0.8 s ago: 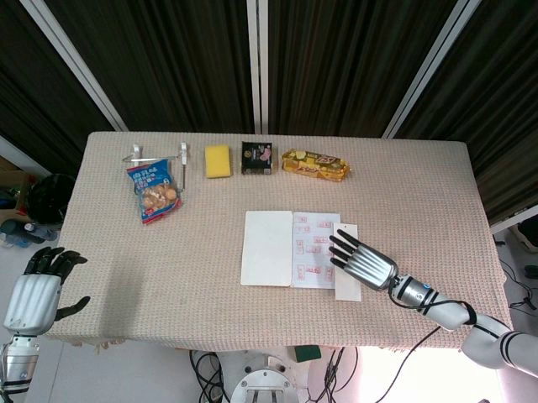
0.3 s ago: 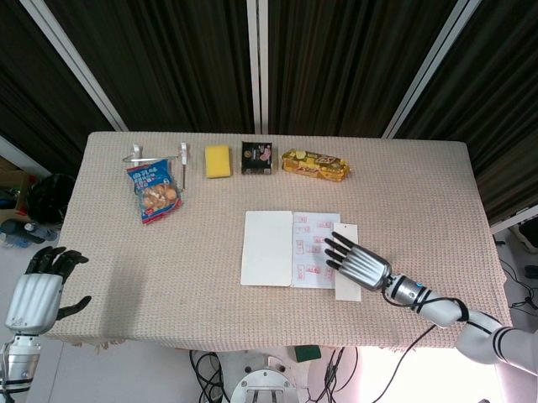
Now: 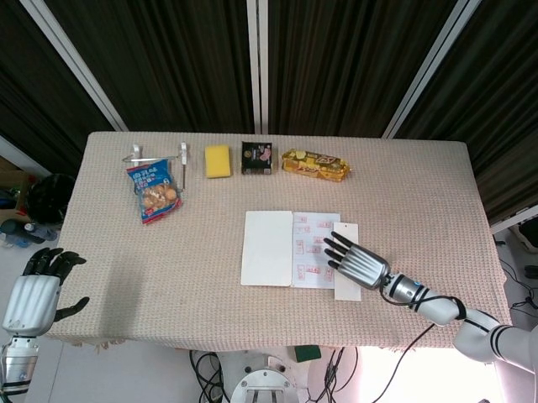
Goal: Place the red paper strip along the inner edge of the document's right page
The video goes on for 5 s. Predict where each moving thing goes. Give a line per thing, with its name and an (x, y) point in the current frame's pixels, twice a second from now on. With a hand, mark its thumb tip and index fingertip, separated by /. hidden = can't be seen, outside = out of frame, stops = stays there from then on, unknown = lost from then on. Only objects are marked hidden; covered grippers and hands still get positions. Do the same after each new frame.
red paper strip with tan ends and white back: (347, 262) (363, 267) (343, 267) (314, 271) (314, 271) (315, 271) (323, 267) (332, 264) stops
right robot hand: (341, 270)/(329, 263) (354, 269)/(341, 262) (364, 271)/(353, 261) (361, 273)/(348, 265) (326, 276)/(313, 271) (308, 276)/(295, 273) (318, 271)/(307, 267) (331, 265)/(320, 258) (330, 266)/(318, 259) (321, 268)/(310, 265) (322, 268)/(312, 266)

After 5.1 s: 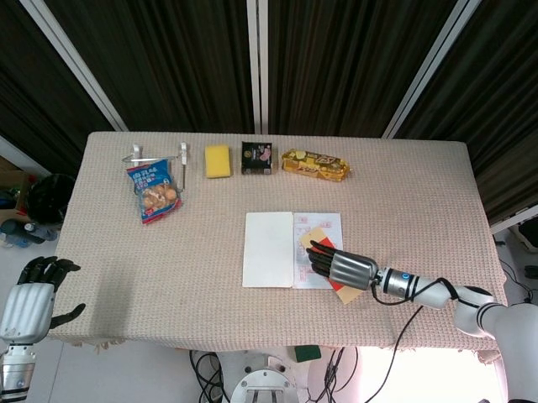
red paper strip with tan ends and white back: (333, 265) (340, 264) (329, 248) (318, 250) (310, 252) (308, 252) stops
right robot hand: (322, 268)/(312, 266) (330, 266)/(322, 264) (322, 251)/(312, 245) (310, 250)/(299, 244) (303, 252)/(289, 242) (303, 256)/(286, 245) (295, 276)/(276, 267) (286, 280)/(265, 273) (283, 279)/(261, 273) (305, 263)/(284, 251) (300, 261)/(279, 250)

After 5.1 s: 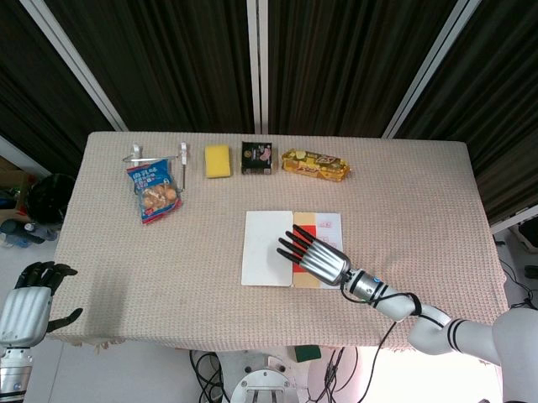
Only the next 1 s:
right robot hand: (299, 260)/(277, 249) (296, 260)/(273, 250) (353, 257)/(327, 221)

